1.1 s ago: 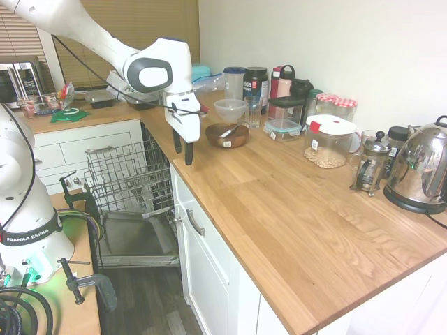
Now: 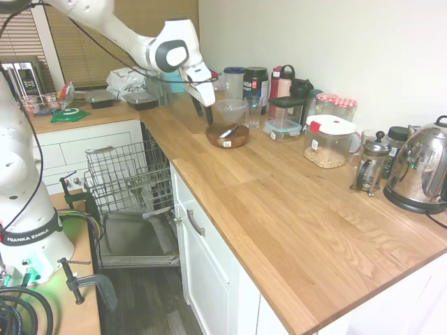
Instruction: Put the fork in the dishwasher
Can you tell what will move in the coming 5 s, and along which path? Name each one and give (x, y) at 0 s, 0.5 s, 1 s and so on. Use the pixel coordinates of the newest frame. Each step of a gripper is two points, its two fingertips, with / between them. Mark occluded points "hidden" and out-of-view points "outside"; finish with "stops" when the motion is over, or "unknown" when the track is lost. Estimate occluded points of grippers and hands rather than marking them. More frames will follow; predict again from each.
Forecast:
silver metal fork: (230, 131) (230, 131) (230, 131) (230, 131) (230, 131) (230, 131) (221, 115) (183, 99) (138, 110) (122, 144) (129, 161)
gripper: (211, 123)/(202, 115) (221, 127)/(211, 119) (228, 130)/(218, 122) (230, 133)/(222, 127) (231, 134)/(227, 132) (230, 133)/(229, 133) (229, 115)/(229, 115) (184, 89)/(184, 88) (136, 105)/(136, 105) (125, 139)/(125, 139) (134, 156)/(134, 156)

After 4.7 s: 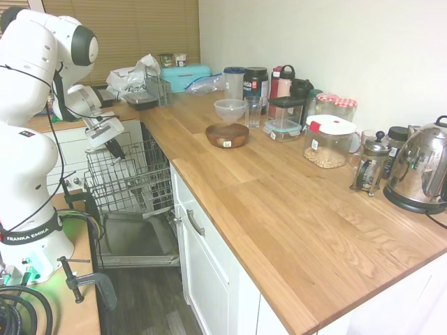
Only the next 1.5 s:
silver metal fork: (120, 158) (137, 164) (140, 174) (142, 185)
gripper: (120, 153)/(120, 153) (141, 160)/(141, 160) (139, 161)/(139, 161) (141, 159)/(136, 161)

